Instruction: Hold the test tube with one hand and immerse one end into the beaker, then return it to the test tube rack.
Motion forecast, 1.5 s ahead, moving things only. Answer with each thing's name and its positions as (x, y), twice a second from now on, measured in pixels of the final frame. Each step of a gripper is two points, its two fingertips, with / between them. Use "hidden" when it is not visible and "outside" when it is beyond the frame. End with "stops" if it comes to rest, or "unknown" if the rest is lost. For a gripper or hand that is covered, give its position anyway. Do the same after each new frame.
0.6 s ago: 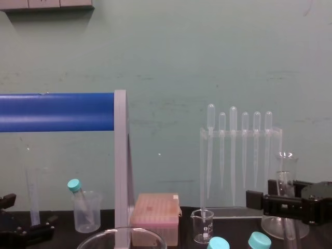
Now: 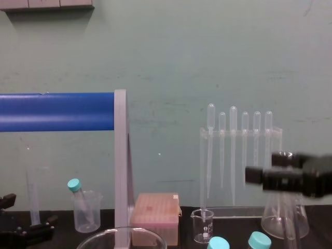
right gripper: (248, 175)/(274, 159) (287, 128)/(320, 111) (291, 184)/(322, 173) (295, 200)/(317, 188)

